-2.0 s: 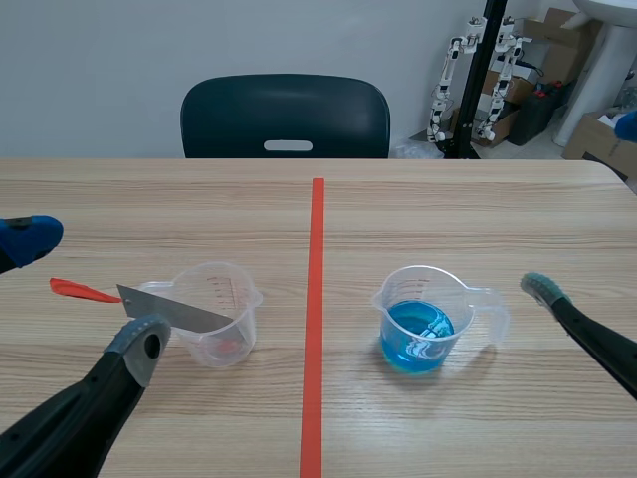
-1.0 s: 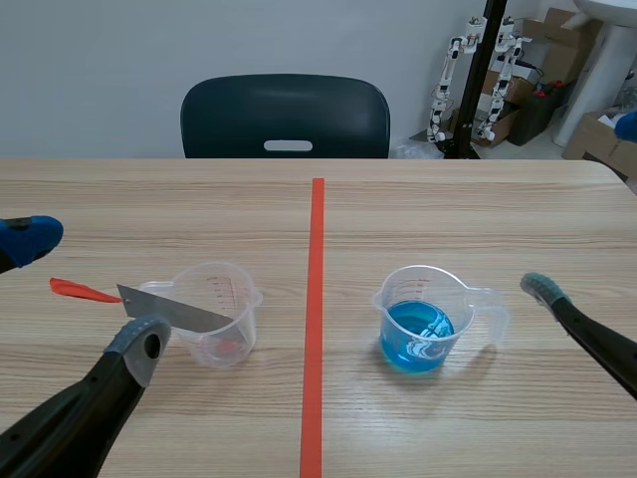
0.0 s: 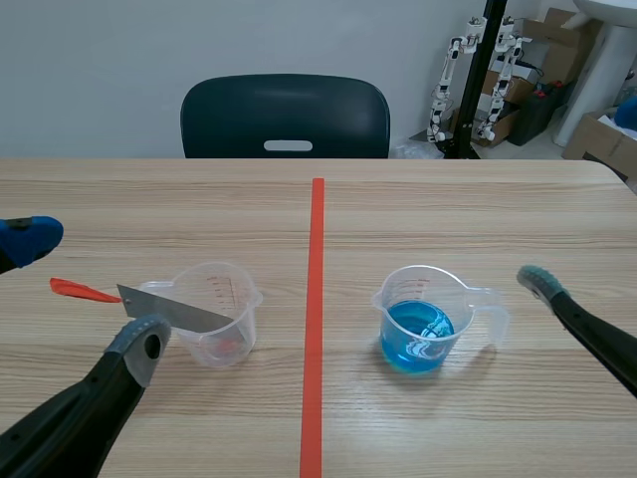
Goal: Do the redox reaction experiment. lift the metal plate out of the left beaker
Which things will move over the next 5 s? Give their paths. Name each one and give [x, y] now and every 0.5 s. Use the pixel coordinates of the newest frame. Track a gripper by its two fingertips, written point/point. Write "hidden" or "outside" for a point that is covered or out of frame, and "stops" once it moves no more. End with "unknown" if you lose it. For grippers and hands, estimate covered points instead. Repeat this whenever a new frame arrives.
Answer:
robot's left gripper: [34, 227]/[129, 302] [18, 281]/[116, 358] outside/[50, 448] outside outside outside outside outside outside outside outside
robot's right gripper: [540, 269]/[633, 116] [492, 293]/[561, 134] [397, 305]/[449, 160] [329, 313]/[381, 194] [259, 338]/[308, 232] [181, 345]/[238, 242] [133, 366]/[191, 266] [110, 346]/[170, 251] [121, 318]/[163, 254] [136, 306]/[158, 274] [145, 286]/[146, 285]

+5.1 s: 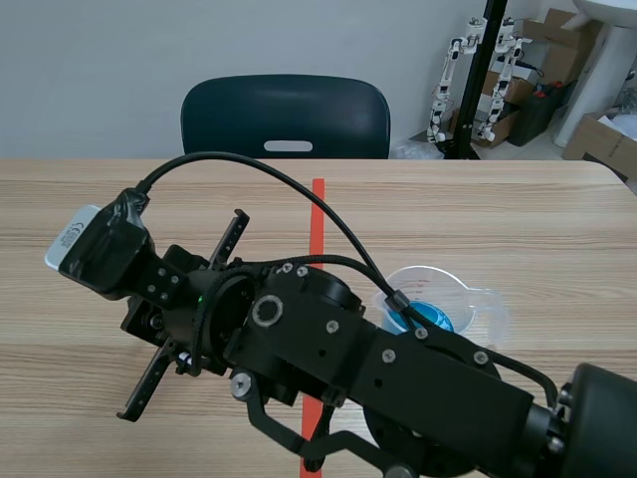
metal plate with red tag: hidden hidden [173, 290] [171, 245] [163, 174] [156, 118] [148, 107] [137, 104] [133, 104] [134, 107] [131, 112]
robot's right gripper: [145, 286]/[146, 285] [147, 287]/[148, 285] [158, 264]/[159, 263] [167, 200]/[168, 200] [155, 130]/[156, 129] [164, 7]/[165, 7] [143, 16]/[144, 15] [125, 14]/[127, 14] [125, 14]/[127, 14] [126, 17]/[128, 16] [121, 22]/[122, 22]

